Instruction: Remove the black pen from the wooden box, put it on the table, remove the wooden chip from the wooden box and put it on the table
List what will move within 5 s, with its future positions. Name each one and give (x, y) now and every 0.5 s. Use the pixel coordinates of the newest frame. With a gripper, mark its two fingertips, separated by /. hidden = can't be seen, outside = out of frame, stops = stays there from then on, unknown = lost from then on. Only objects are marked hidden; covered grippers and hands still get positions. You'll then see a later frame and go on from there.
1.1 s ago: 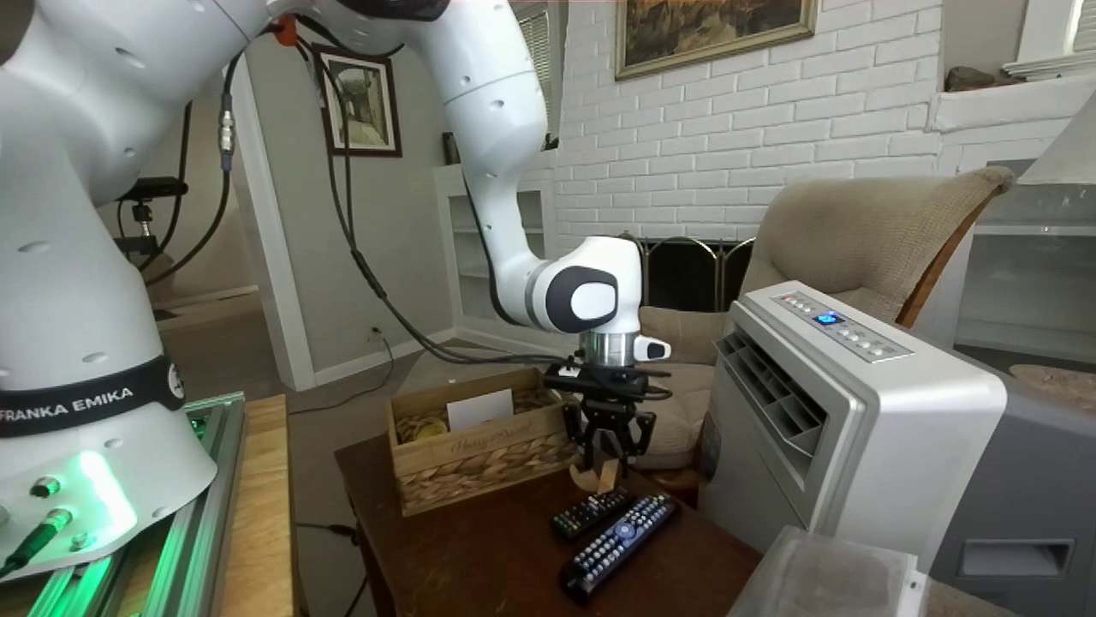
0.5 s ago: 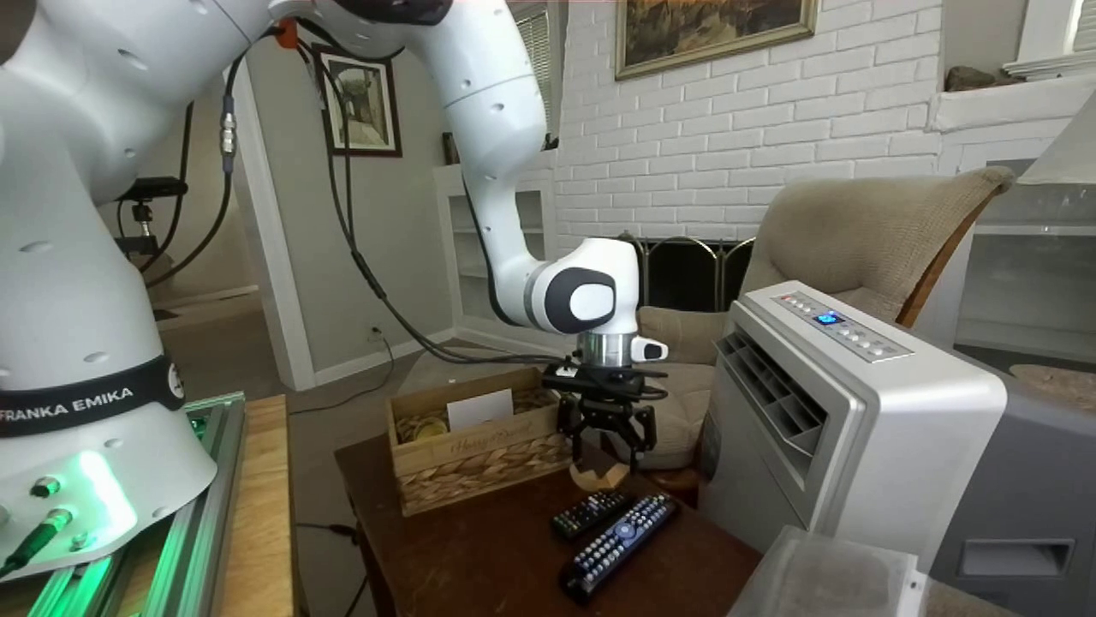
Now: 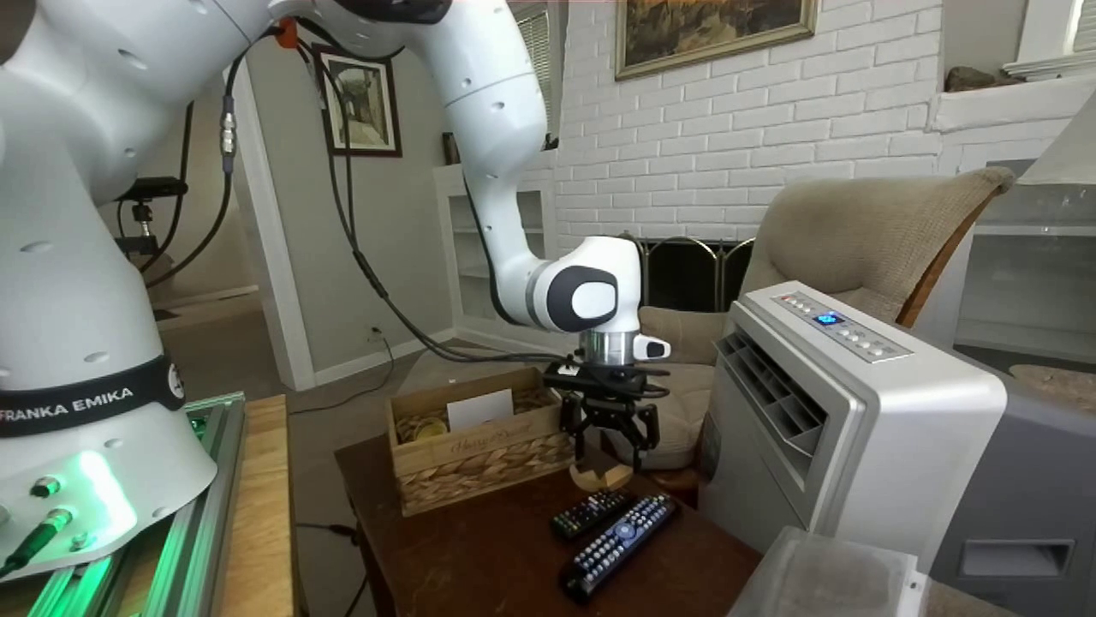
small wooden chip: (615, 475) (614, 475) (610, 471) (606, 471) (601, 470) (590, 468) stops
gripper: (635, 470)/(582, 459) (637, 477)/(590, 465) (621, 479)/(603, 474) (617, 477)/(603, 473) (611, 474)/(598, 470) (600, 471)/(587, 468) (593, 473)/(580, 469) (600, 475)/(578, 470) (616, 473)/(568, 463) (628, 464)/(576, 454) (642, 428)/(590, 420)

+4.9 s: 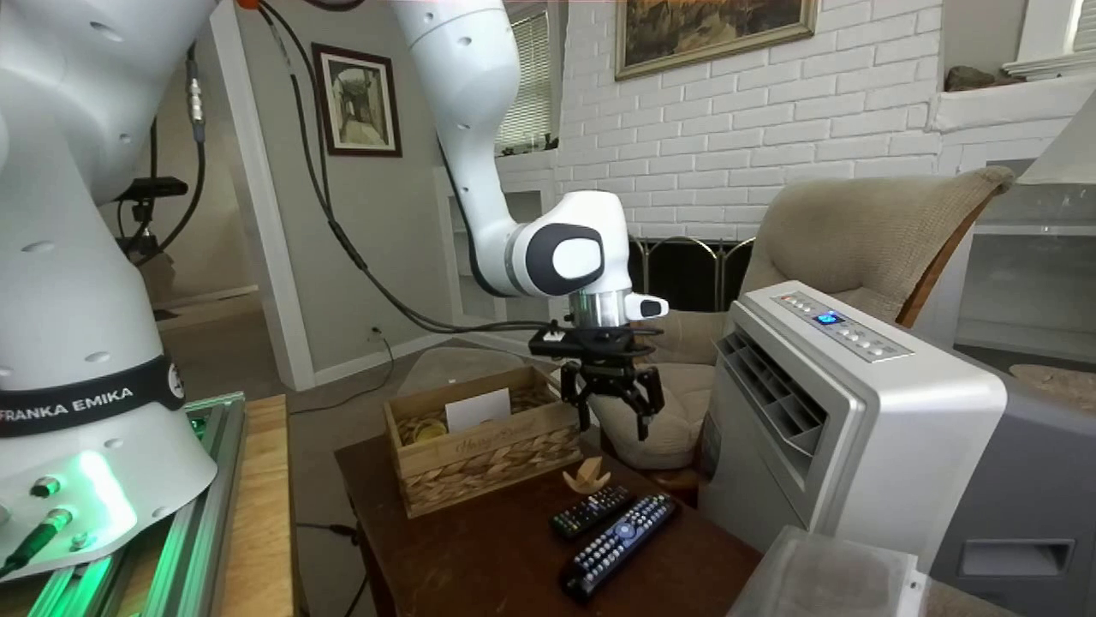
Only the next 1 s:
gripper: (641, 439)/(588, 430) (624, 396)/(579, 389) (563, 341)/(529, 341)

